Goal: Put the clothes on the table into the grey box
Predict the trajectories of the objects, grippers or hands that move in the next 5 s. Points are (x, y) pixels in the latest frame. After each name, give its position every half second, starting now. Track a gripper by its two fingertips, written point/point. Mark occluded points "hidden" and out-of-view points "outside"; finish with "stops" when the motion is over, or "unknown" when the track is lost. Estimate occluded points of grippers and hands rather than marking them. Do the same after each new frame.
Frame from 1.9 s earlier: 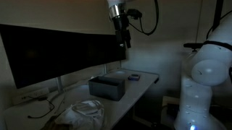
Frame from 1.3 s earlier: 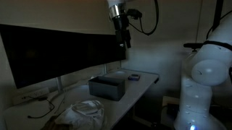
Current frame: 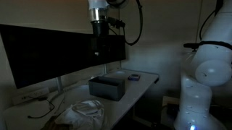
white garment: (83, 116) (83, 116) (83, 116) (83, 116) (83, 116) (83, 116) (83, 116) (83, 117) (84, 118) (85, 117) (85, 106)
gripper: (108, 56)/(100, 60) (104, 61)/(96, 66) (101, 62)/(93, 67) (95, 75)/(86, 82) (89, 88)/(80, 98) (86, 96)/(80, 108) (86, 107)/(80, 120) (84, 114)/(80, 126) (84, 117)/(82, 121) (88, 114)/(87, 117) (83, 93)/(82, 96)

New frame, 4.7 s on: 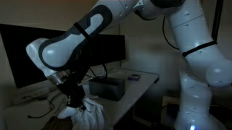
white garment: (86, 115) (84, 99) (81, 82) (86, 64) (94, 54) (103, 54) (110, 61) (115, 70) (115, 78) (113, 82) (112, 83)
gripper: (86, 105)/(85, 109) (81, 82)/(79, 85) (80, 63)/(78, 65) (85, 43)/(84, 44) (94, 35)/(94, 36) (102, 36)/(102, 36) (109, 46)/(108, 47) (115, 59)/(115, 60) (114, 71)/(114, 72) (108, 76)/(107, 77) (109, 78)/(108, 80)

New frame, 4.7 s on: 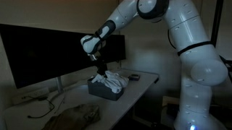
gripper: (108, 76)/(107, 78) (110, 80)/(109, 82) (109, 84)/(107, 87) (108, 76)/(104, 82) (105, 64)/(99, 70) (96, 67)/(90, 73) (88, 82)/(84, 91) (84, 93)/(78, 105) (77, 98)/(71, 111) (75, 109)/(70, 122) (77, 116)/(74, 127)

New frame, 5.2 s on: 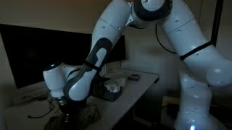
khaki garment: (74, 119) (74, 120) (72, 120) (79, 101) (85, 82) (92, 68) (99, 74) (107, 80) (107, 82) stops
gripper: (76, 118)/(74, 126) (75, 123)/(74, 127) (72, 120)/(72, 122) (68, 89)/(67, 90) (78, 62)/(77, 63) (94, 60)/(92, 61) (103, 66)/(102, 67) (107, 80)/(106, 81) (110, 87)/(109, 88) (112, 88)/(111, 90) (111, 86)/(108, 90)

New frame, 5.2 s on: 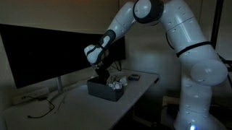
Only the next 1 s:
gripper: (110, 82)/(106, 87) (106, 70)/(101, 76) (98, 63)/(94, 68)

